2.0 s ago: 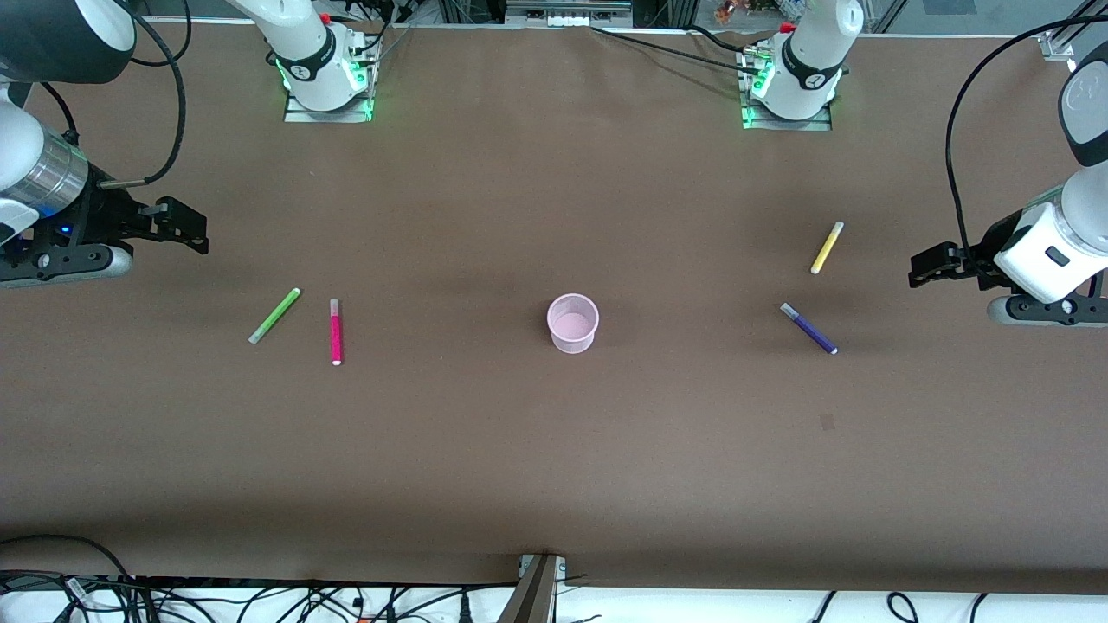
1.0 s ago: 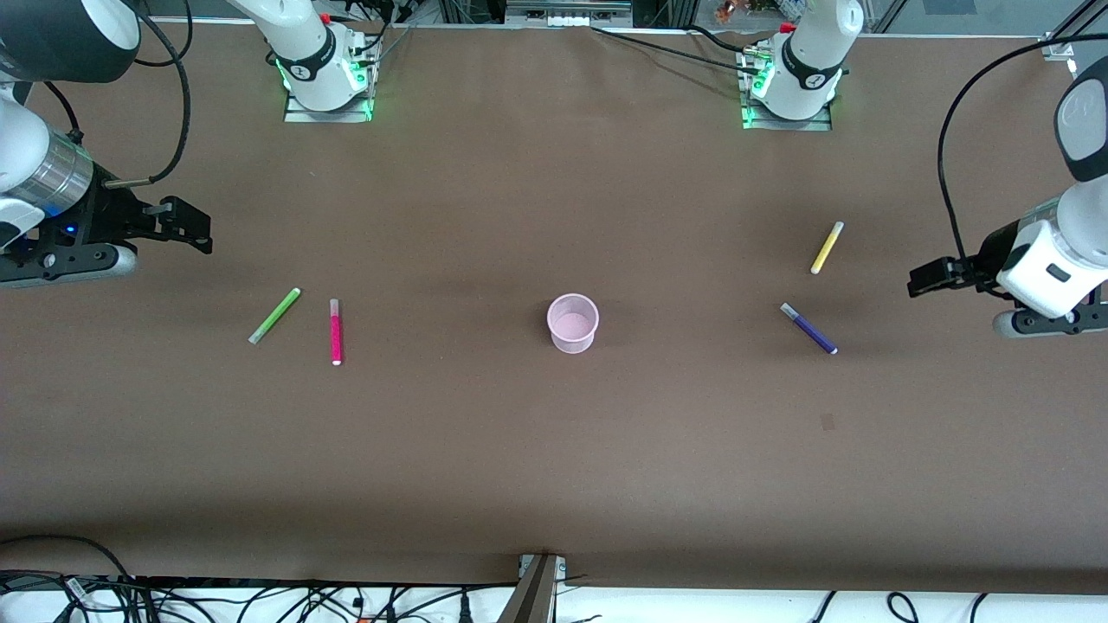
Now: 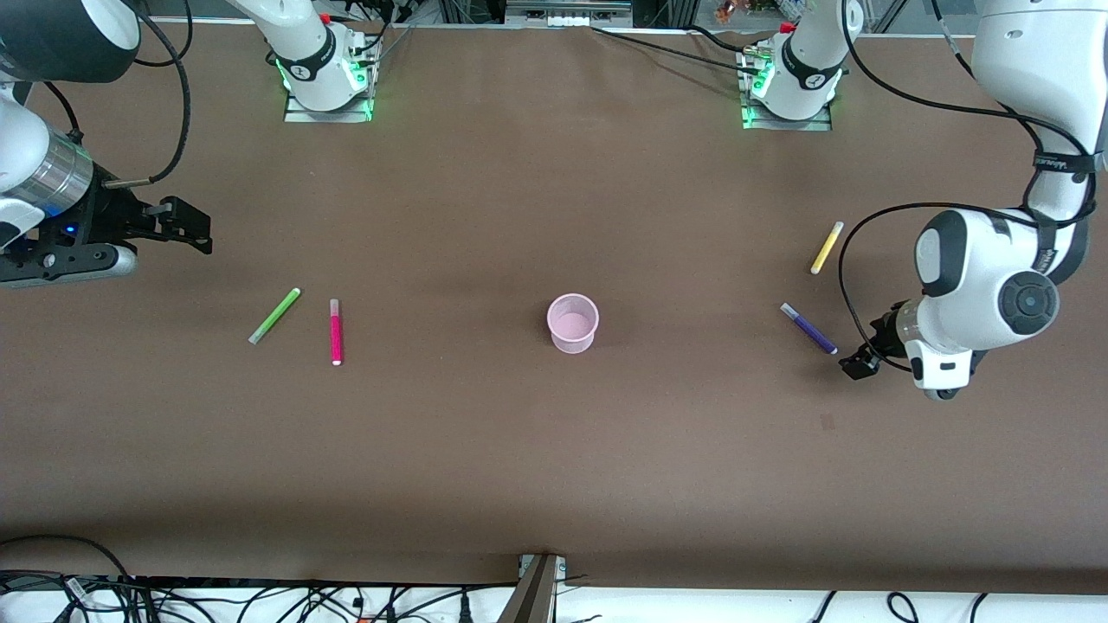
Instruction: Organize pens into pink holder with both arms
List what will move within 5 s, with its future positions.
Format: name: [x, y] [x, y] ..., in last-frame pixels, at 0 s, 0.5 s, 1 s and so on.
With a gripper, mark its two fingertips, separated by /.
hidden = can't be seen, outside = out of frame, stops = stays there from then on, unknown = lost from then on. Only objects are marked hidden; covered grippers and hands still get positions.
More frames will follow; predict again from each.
purple pen: [809, 329] [809, 329] [809, 329] [809, 329] [809, 329] [809, 332] [808, 337] [788, 340] [694, 336] [632, 342] [606, 338]
robot's left gripper: [842, 364]/[871, 328] [828, 357]/[851, 319] [823, 354]/[839, 324] [810, 354]/[826, 326] [816, 347]/[823, 336] [817, 346]/[822, 337] [826, 357]/[830, 350] [800, 355]/[806, 348] [706, 347]/[711, 339] [639, 357]/[646, 350] [613, 353]/[620, 347]
robot's right gripper: [138, 257]/[206, 249] [138, 257]/[206, 249] [138, 257]/[206, 249] [138, 257]/[206, 249] [137, 257]/[206, 249] [137, 257]/[206, 249] [140, 256]/[209, 248] [141, 256]/[209, 248] [141, 256]/[209, 248] [148, 263]/[215, 255] [175, 282]/[238, 273]

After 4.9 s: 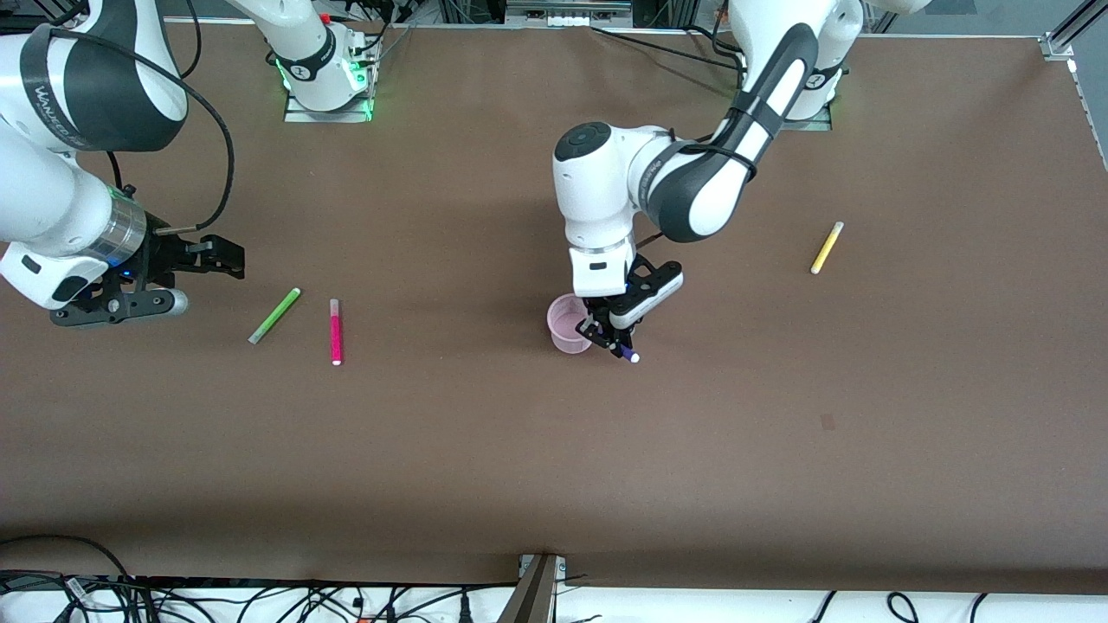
purple pen: [608, 339] [594, 334] [587, 329] [579, 325] hidden [576, 325] stops
pink pen: [336, 332] [336, 332] [336, 332] [336, 332] [336, 332] [336, 332] [336, 332] [336, 332] [334, 336] [378, 324] [507, 263]
robot's left gripper: [615, 353]/[622, 347] [602, 347]/[610, 342] [593, 340]/[600, 335] [591, 340]/[600, 334] [584, 350]/[616, 327] [642, 384]/[686, 351] [729, 386]/[780, 356] [788, 362]/[848, 342] [846, 330]/[911, 322] [907, 319]/[971, 319] [912, 318]/[974, 321]
robot's right gripper: [175, 282]/[238, 273] [195, 297]/[255, 285] [247, 319]/[297, 309] [280, 336]/[324, 328] [295, 344]/[336, 336] [313, 343]/[348, 336] [321, 342]/[345, 337] [326, 341]/[343, 338] [330, 343]/[338, 341] [374, 334]/[383, 331] [508, 270]/[518, 266]

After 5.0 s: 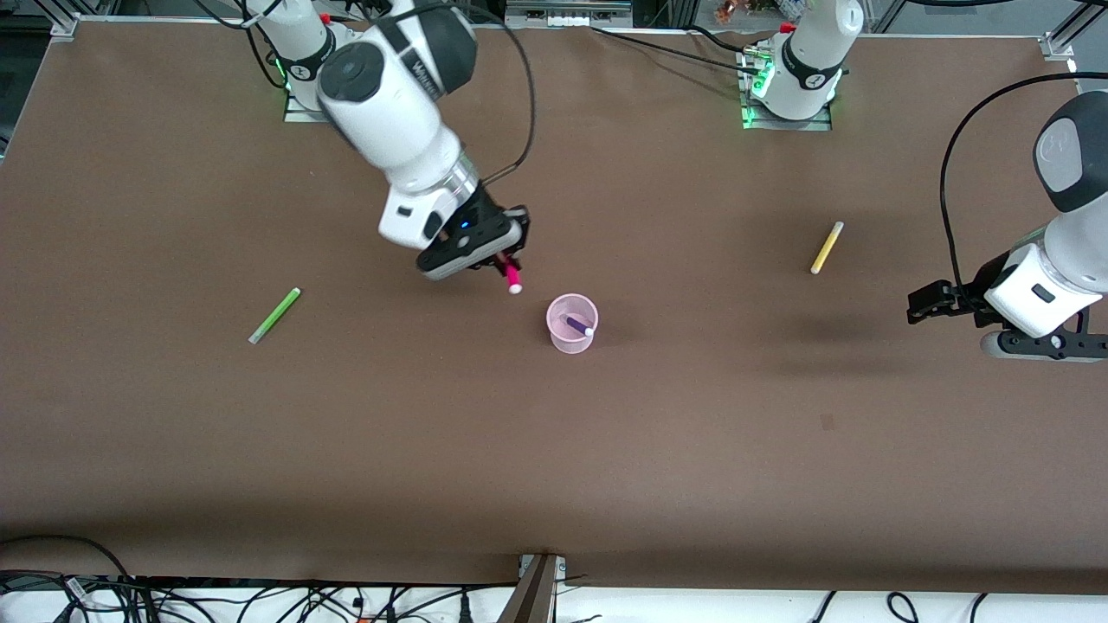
pink pen: [507, 263] [537, 277] [563, 291] [571, 299] [580, 308] [582, 317] [576, 330] stops
robot's right gripper: [507, 271]/[517, 266] [539, 277]/[549, 272] [563, 302]/[573, 298] [578, 311]/[587, 307] [581, 318]/[590, 314] [580, 329]/[589, 325] [576, 340]/[585, 336] [572, 343]/[583, 338] [560, 346]/[602, 328] [494, 326]/[553, 314] [328, 294]/[389, 284]

